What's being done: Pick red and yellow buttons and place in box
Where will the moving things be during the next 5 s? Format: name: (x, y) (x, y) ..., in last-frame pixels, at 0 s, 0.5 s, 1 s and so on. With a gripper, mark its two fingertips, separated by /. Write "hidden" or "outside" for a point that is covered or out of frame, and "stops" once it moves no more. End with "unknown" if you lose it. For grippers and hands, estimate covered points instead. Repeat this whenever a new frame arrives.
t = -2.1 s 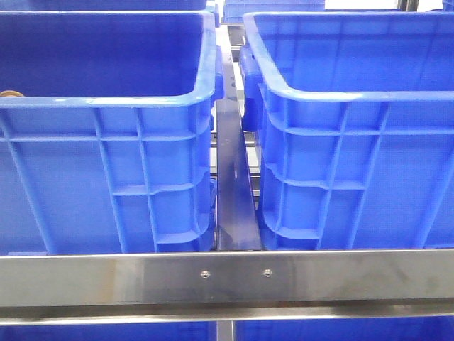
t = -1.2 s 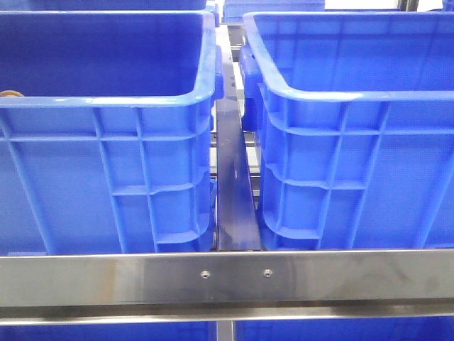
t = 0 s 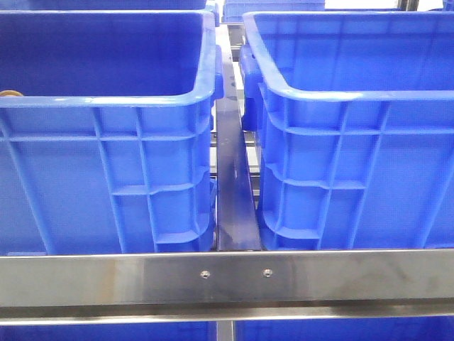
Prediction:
yellow mushroom push button: (8, 114) (8, 114) hidden hidden (10, 100) (30, 49) (132, 24) (210, 9) (239, 4) stops
left gripper: outside outside (1, 125)/(22, 119) (3, 133)/(19, 129) (3, 119)/(16, 114) (22, 69)/(34, 60) (111, 51)/(127, 42) (179, 45)/(193, 35) (204, 43)/(217, 32) stops

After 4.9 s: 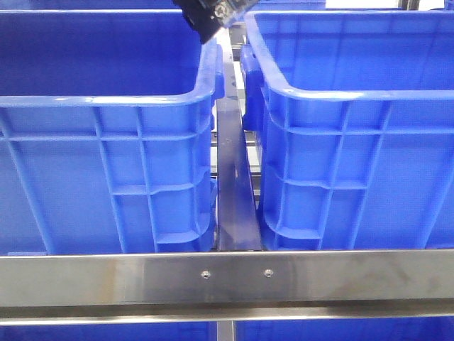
yellow mushroom push button: (240, 2) (240, 2) (240, 2) (240, 2) (240, 2) (240, 2) (240, 2) (254, 1) (325, 1) (383, 13) (383, 41)
left gripper: (206, 40)/(219, 30) (206, 40)/(219, 30) (206, 40)/(219, 30) (206, 40)/(219, 30) (206, 40)/(219, 30) (206, 40)/(219, 30) (207, 39)/(220, 29) (208, 35)/(220, 24) (210, 22)/(222, 10) (211, 16)/(223, 3) (211, 16)/(223, 3)
right gripper: outside outside outside outside outside (281, 6)/(281, 0) outside outside outside (394, 6)/(397, 0) (381, 27)/(385, 22)

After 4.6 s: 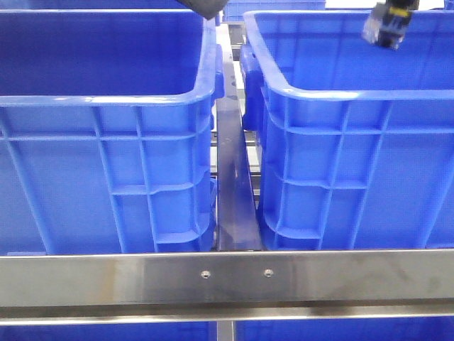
yellow mushroom push button: (392, 18) (381, 47) (371, 76) (360, 104) stops
left gripper: (211, 16)/(223, 3) (211, 16)/(223, 3) (211, 16)/(223, 3) (211, 16)/(223, 3) (211, 16)/(223, 3) (211, 16)/(223, 3) (211, 16)/(223, 3) (211, 16)/(223, 3) (209, 19)/(221, 4) outside (17, 55)/(85, 54)
right gripper: (394, 6)/(397, 0) (377, 32)/(382, 27) (360, 58)/(367, 54) (343, 85)/(352, 82) (335, 86)/(359, 92) (336, 69)/(358, 63) (360, 30)/(382, 23) (431, 9)/(447, 4) outside outside outside

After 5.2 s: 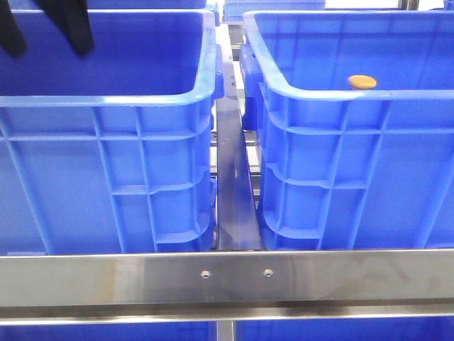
left gripper: (17, 55)/(85, 54) (35, 110)/(96, 109) (52, 143)/(97, 143) (64, 146)/(85, 146) outside outside outside outside outside outside outside

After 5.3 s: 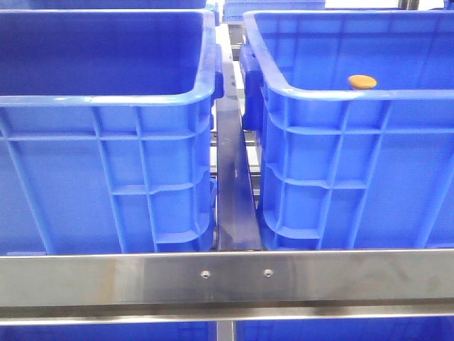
red mushroom push button: hidden (306, 0) (348, 34) (389, 68) (431, 102) stops
right gripper: outside outside outside outside (419, 78)/(445, 81) (412, 84)/(448, 87) (413, 73)/(450, 77) (419, 54)/(451, 60) outside outside outside

